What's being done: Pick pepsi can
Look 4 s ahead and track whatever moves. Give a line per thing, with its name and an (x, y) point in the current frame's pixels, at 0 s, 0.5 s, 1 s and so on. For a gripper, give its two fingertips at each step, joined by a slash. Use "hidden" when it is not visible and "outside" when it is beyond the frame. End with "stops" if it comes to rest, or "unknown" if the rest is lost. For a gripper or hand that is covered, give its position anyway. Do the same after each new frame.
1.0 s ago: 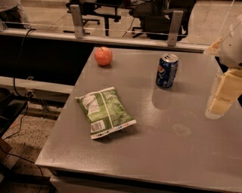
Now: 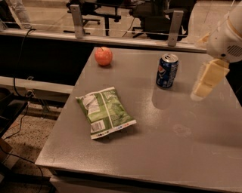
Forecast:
blue Pepsi can: (167, 71) (167, 71) (167, 71) (167, 71) (167, 71) (167, 71) (166, 72) (165, 65) (164, 55)
robot gripper: (196, 98)/(194, 46) (186, 88)/(185, 43) (179, 83)/(179, 45) (173, 80)/(175, 48) (170, 79)/(172, 53) (167, 77)/(170, 58) (164, 75)/(168, 61) (164, 68)/(167, 55) (163, 58)/(166, 44)

